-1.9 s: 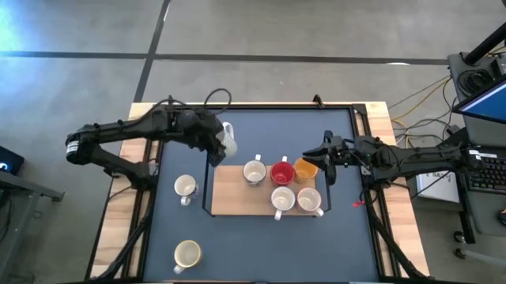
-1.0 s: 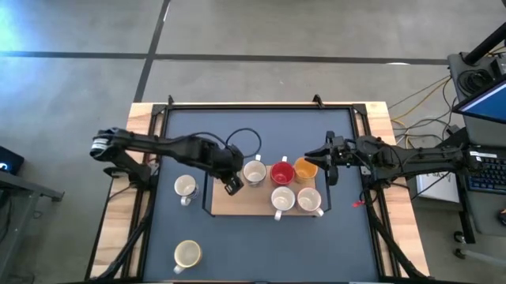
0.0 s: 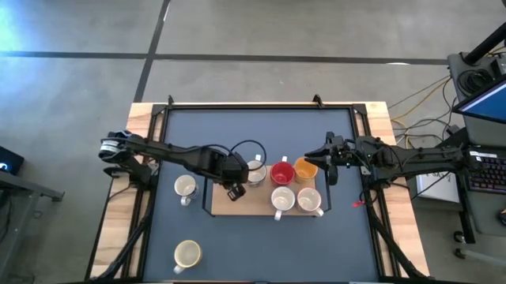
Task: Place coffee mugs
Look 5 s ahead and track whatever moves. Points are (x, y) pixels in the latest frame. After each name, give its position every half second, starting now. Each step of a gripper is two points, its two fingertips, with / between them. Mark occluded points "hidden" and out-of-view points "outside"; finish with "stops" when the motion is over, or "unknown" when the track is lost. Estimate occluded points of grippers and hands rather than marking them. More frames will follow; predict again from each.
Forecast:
white mug with blue pattern: (187, 188) (187, 188) (187, 188) (187, 188) (187, 188) (187, 188) (187, 188) (187, 188) (186, 188) (184, 187) (182, 163)
robot's left gripper: (233, 178)/(234, 179) (235, 179)/(236, 180) (237, 177)/(240, 181) (228, 176)/(231, 180) (202, 162)/(205, 167) (187, 184)/(190, 189) (185, 189)/(186, 196) (180, 191)/(180, 198) (180, 190)/(179, 197) (183, 195)/(183, 196) (183, 170)/(183, 171)

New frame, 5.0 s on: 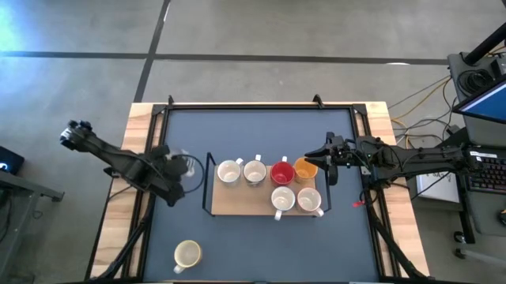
white mug with blue pattern: (182, 163) (188, 138) (215, 158) (232, 186) (239, 199) (243, 203) (249, 203) (254, 200) stops
robot's left gripper: (183, 170)/(183, 171) (194, 147)/(194, 148) (217, 169)/(218, 169) (231, 199)/(231, 200) (237, 212)/(237, 212) (243, 214)/(243, 215) (251, 211)/(251, 212) (256, 209)/(256, 211) (260, 208)/(260, 209) (259, 205)/(260, 209) (233, 211)/(234, 216)

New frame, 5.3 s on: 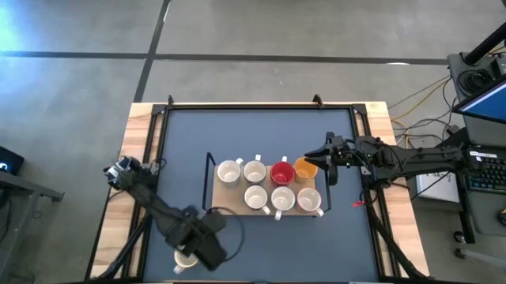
robot's left gripper: (208, 235)/(211, 239) (197, 255)/(204, 259) (197, 252)/(202, 256) (202, 255)/(202, 255) (215, 246)/(215, 246) (232, 238)/(232, 238) (237, 221)/(237, 221) (236, 211)/(236, 211) (234, 206)/(234, 206) (233, 206)/(234, 208) (236, 199)/(238, 203)

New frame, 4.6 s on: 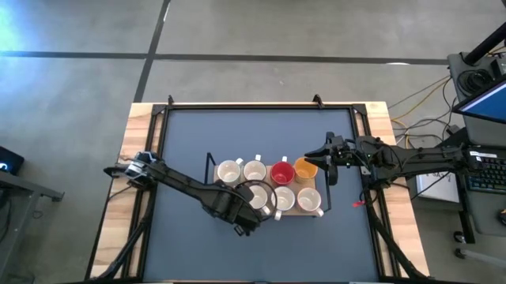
robot's left gripper: (233, 206)/(235, 208) (234, 195)/(236, 199) (208, 175)/(210, 179) (185, 155)/(186, 159) (178, 149)/(179, 152) (186, 151)/(186, 153) (192, 155)/(192, 158) stops
robot's right gripper: (304, 158)/(304, 156) (304, 158)/(304, 156) (304, 158)/(304, 156) (304, 158)/(304, 156) (304, 158)/(304, 156) (304, 158)/(304, 156) (304, 158)/(304, 156) (304, 158)/(304, 156) (304, 158)/(304, 156) (304, 158)/(304, 156) (313, 148)/(313, 146)

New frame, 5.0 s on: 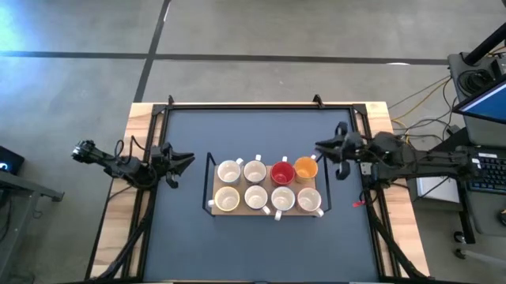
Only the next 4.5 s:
robot's right gripper: (313, 148)/(313, 146) (336, 129)/(336, 126) (342, 125)/(344, 122) (349, 126)/(351, 123) (337, 128)/(339, 125) (330, 130)/(332, 127) (331, 130)/(332, 127) (332, 130)/(333, 127) (337, 128)/(338, 126) (345, 127)/(346, 124)

